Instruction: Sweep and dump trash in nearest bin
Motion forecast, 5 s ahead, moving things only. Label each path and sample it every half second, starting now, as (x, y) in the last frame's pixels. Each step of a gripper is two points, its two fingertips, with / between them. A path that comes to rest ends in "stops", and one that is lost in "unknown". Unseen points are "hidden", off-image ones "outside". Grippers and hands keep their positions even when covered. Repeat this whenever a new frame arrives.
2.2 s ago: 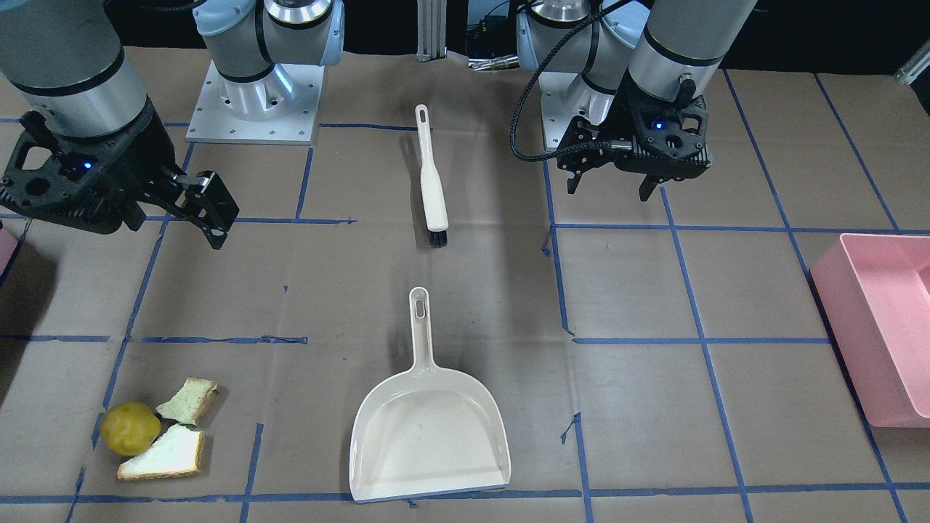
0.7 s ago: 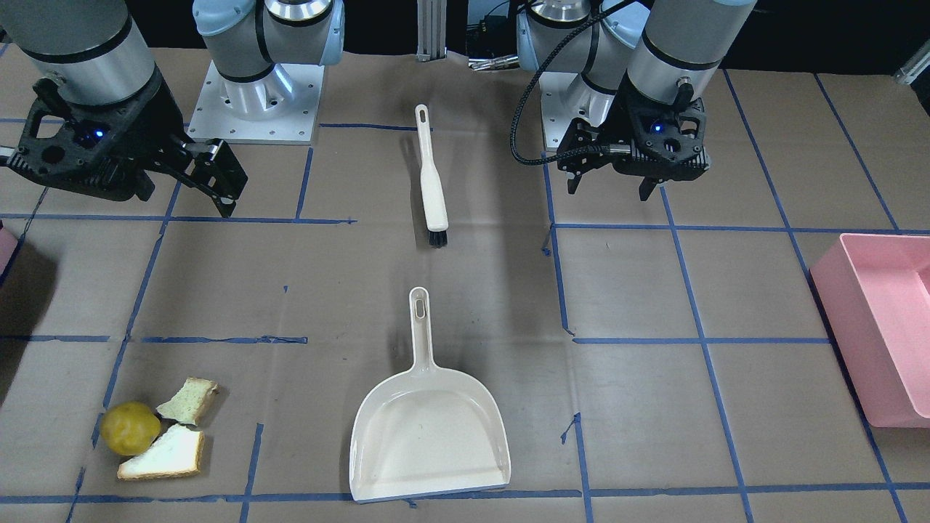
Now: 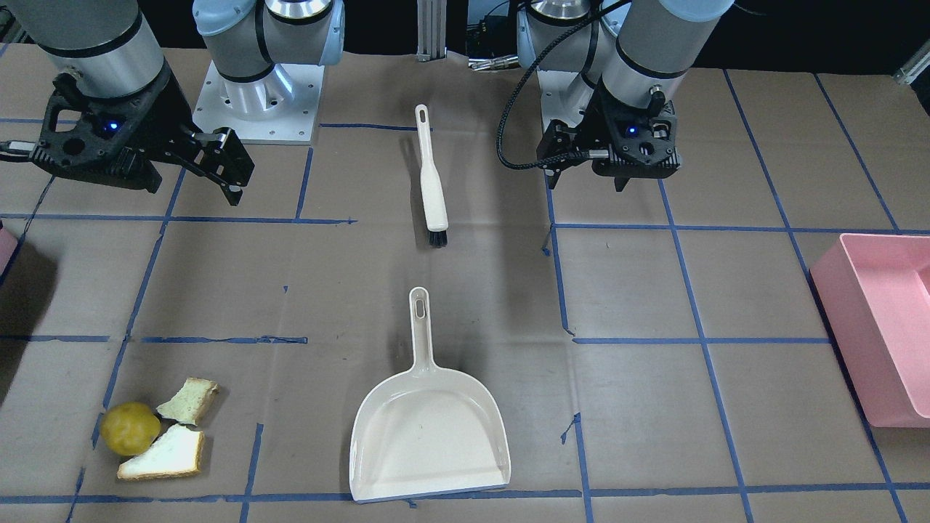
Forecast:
robot's left gripper: (601, 180)/(541, 179) (534, 143)/(478, 146) (494, 132)/(444, 136) (469, 130)/(420, 132) (458, 127)/(412, 128) (455, 131)/(412, 135) (445, 136)/(405, 140) (444, 137)/(407, 141) (441, 135)/(409, 138) (424, 132)/(412, 132) (422, 124)/(409, 125)

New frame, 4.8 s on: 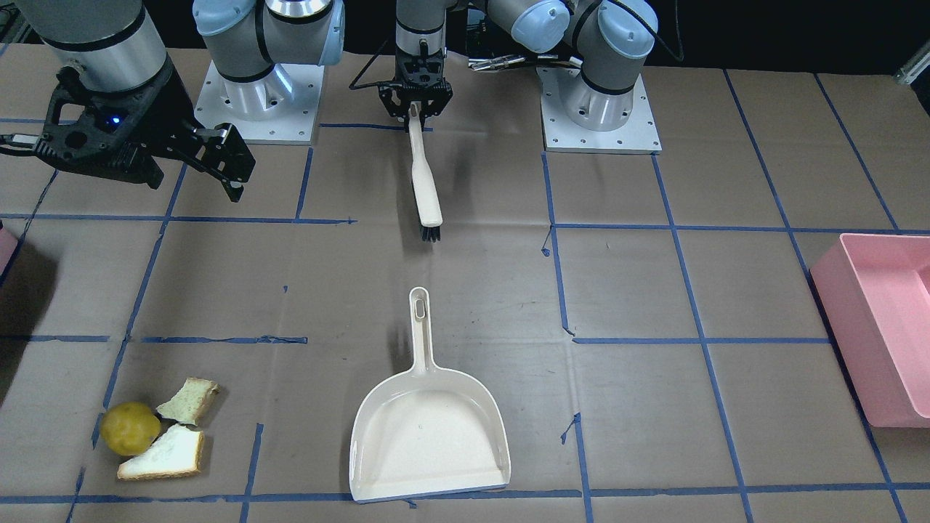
white hand brush with dark bristles: (424, 176) (452, 172) (480, 168) (516, 187) (555, 212) (589, 236) (581, 238) (582, 237) (589, 238) (591, 241) (584, 244)
robot's left gripper: (421, 129)/(408, 130) (438, 117)/(425, 117) (476, 110)/(461, 112) (531, 130)/(514, 131) (585, 152)/(567, 152) (592, 150)/(574, 150) (584, 151)/(566, 151) (582, 150)/(565, 149) (589, 150)/(571, 150) (582, 154)/(565, 154) (578, 160)/(562, 160)
robot's right gripper: (236, 197)/(162, 184) (236, 197)/(162, 184) (236, 197)/(162, 185) (240, 209)/(165, 198) (288, 241)/(211, 235) (384, 294)/(308, 291) (454, 326)/(384, 325) (473, 330)/(409, 330) (466, 345)/(407, 346) (460, 344)/(405, 346) (457, 349)/(402, 351)

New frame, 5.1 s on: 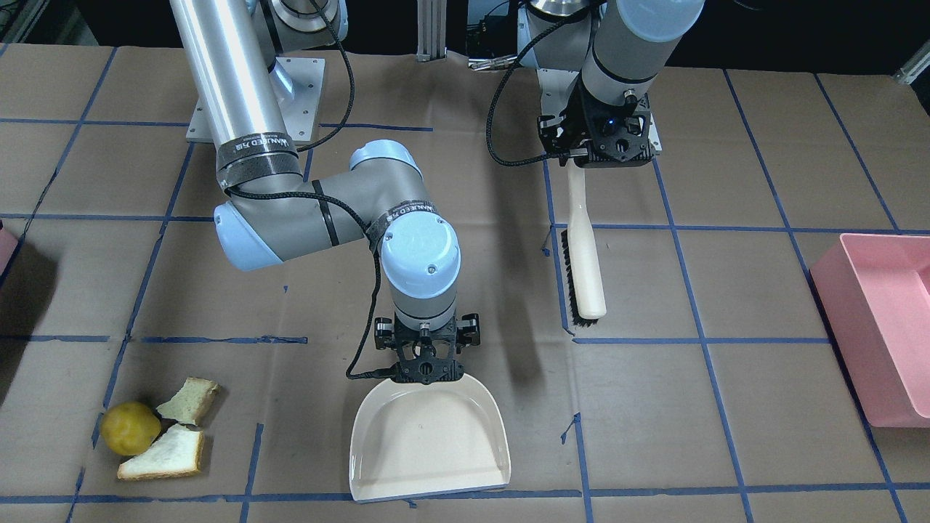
white hand brush with dark bristles: (583, 244) (584, 246) (584, 247) (585, 247) (585, 245) (555, 251) (509, 261) (466, 273) (434, 292) (392, 316) (318, 354)
white plastic dustpan: (429, 415) (430, 415) (429, 417) (424, 420) (366, 417) (282, 406) (196, 393) (115, 376) (62, 340) (21, 317) (18, 337)
robot's left gripper: (578, 161)/(562, 161) (579, 162)/(563, 163) (581, 163)/(564, 163) (582, 162)/(565, 163) (580, 160)/(563, 160) (572, 162)/(555, 162) (520, 179)/(502, 177) (484, 190)/(467, 187) (468, 199)/(451, 197) (420, 225)/(401, 224) (365, 281)/(348, 280)
robot's right gripper: (456, 349)/(402, 351) (441, 351)/(416, 352) (437, 353)/(418, 353) (436, 350)/(415, 350) (401, 341)/(377, 340) (301, 308)/(275, 308) (197, 288)/(169, 292) (71, 279)/(41, 290) outside outside outside

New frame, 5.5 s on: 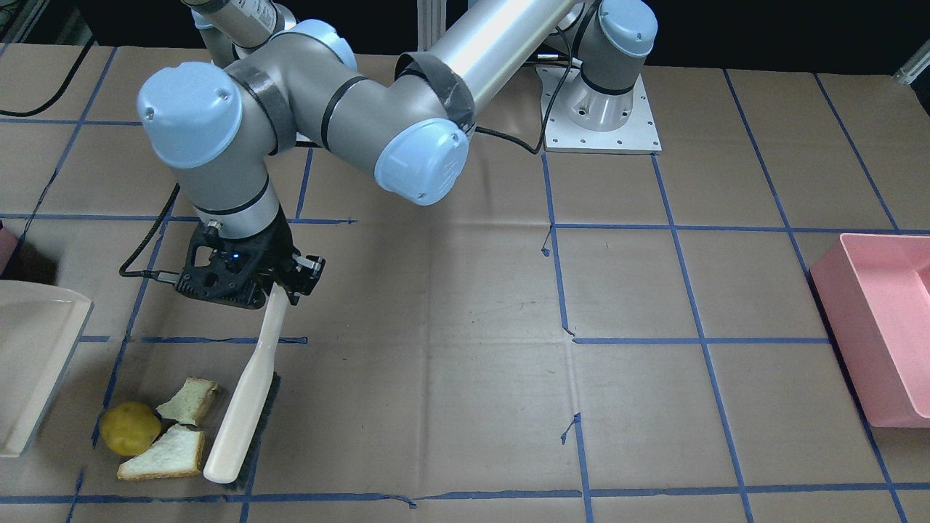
white hand brush with dark bristles: (248, 389) (234, 404) (220, 416) (208, 408) (196, 400) (165, 385) (121, 366) (109, 361) (122, 354) (183, 345) (250, 322)
white plastic dustpan: (15, 356) (26, 376) (37, 395) (43, 397) (49, 399) (51, 401) (51, 404) (53, 406) (56, 407) stops
yellow potato: (129, 429) (129, 429) (129, 428) (125, 422) (121, 415) (87, 412) (34, 411) (31, 402) stops
small bread piece: (187, 401) (187, 401) (187, 401) (180, 399) (173, 397) (142, 384) (97, 365) (96, 367) (98, 369) (104, 370) (107, 373)
large triangular bread slice: (164, 455) (164, 455) (163, 454) (154, 452) (145, 450) (118, 446) (81, 440) (68, 436) (61, 433) (67, 434) (68, 438)
robot's left gripper: (281, 306)/(263, 303) (264, 319)/(248, 316) (265, 333)/(250, 331) (263, 331)/(249, 330) (240, 320)/(225, 319) (210, 302)/(194, 300) (163, 280)/(146, 277) (134, 264)/(115, 260) (158, 277)/(139, 274) (207, 267)/(188, 267) (247, 264)/(227, 265)

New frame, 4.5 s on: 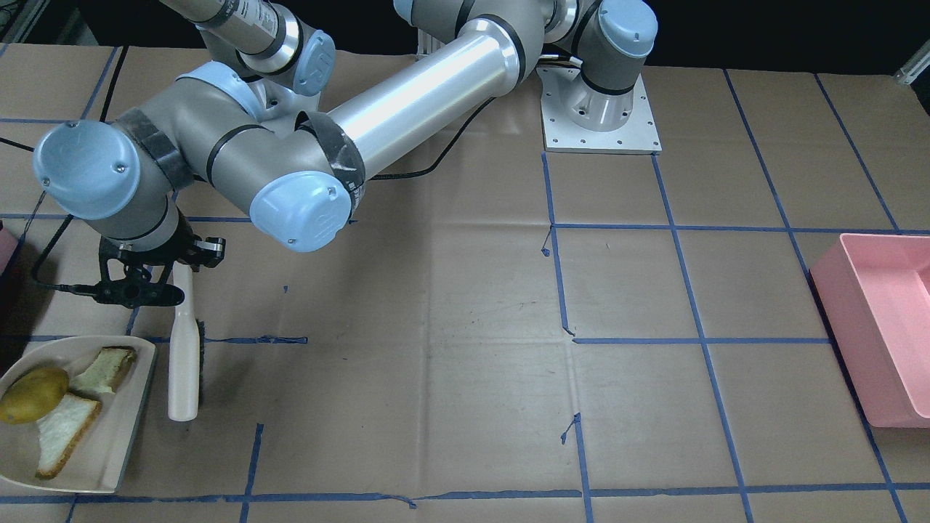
white hand brush with dark bristles: (185, 344) (252, 322) (300, 293) (340, 269) (363, 257) (383, 242) (396, 221) (407, 219) (417, 218) (424, 216) (424, 216)
white plastic dustpan: (58, 407) (61, 409) (63, 403) (65, 383) (62, 325) (51, 287) (22, 283) hidden hidden hidden hidden
yellow potato: (32, 395) (33, 398) (36, 390) (35, 367) (26, 302) (16, 255) (2, 241) hidden hidden hidden hidden
small bread piece: (105, 370) (107, 373) (111, 365) (112, 343) (107, 284) (91, 245) (54, 245) hidden hidden hidden hidden
large triangular bread slice: (67, 434) (68, 438) (70, 432) (68, 412) (58, 354) (39, 311) (5, 295) hidden hidden hidden hidden
robot's left gripper: (209, 267)/(190, 267) (249, 264)/(229, 265) (298, 235)/(279, 237) (343, 199)/(325, 201) (374, 201)/(356, 202) (393, 188)/(376, 189) (405, 170)/(389, 170) (409, 159)/(395, 158) (426, 165)/(412, 165) stops

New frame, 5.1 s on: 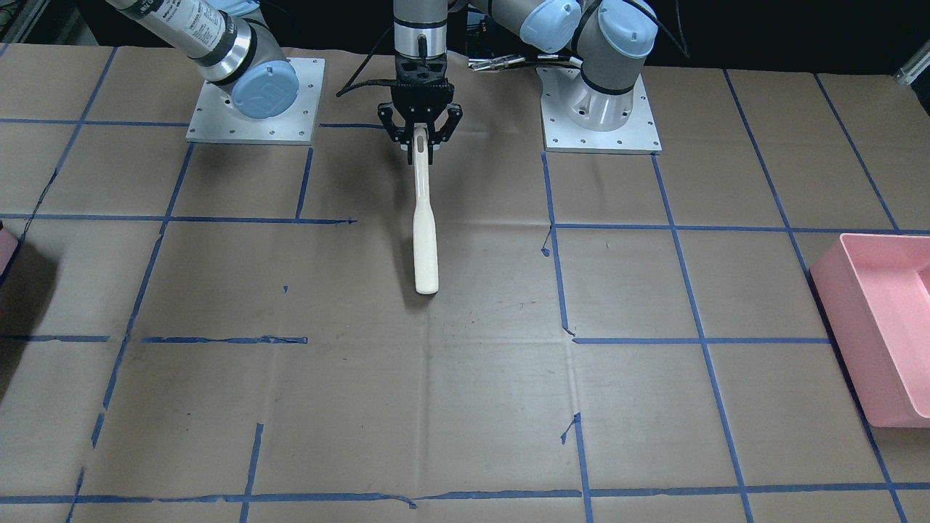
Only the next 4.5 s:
white hand brush with dark bristles: (424, 216) (449, 229) (469, 237) (480, 238) stops
robot's left gripper: (428, 163)/(414, 163) (435, 160)/(407, 161) (437, 159)/(402, 158) (445, 148)/(396, 145) (497, 147)/(441, 143) (593, 150)/(534, 146) (626, 145)/(564, 141) (631, 136)/(566, 131) (632, 125)/(567, 121) (635, 121)/(569, 117)

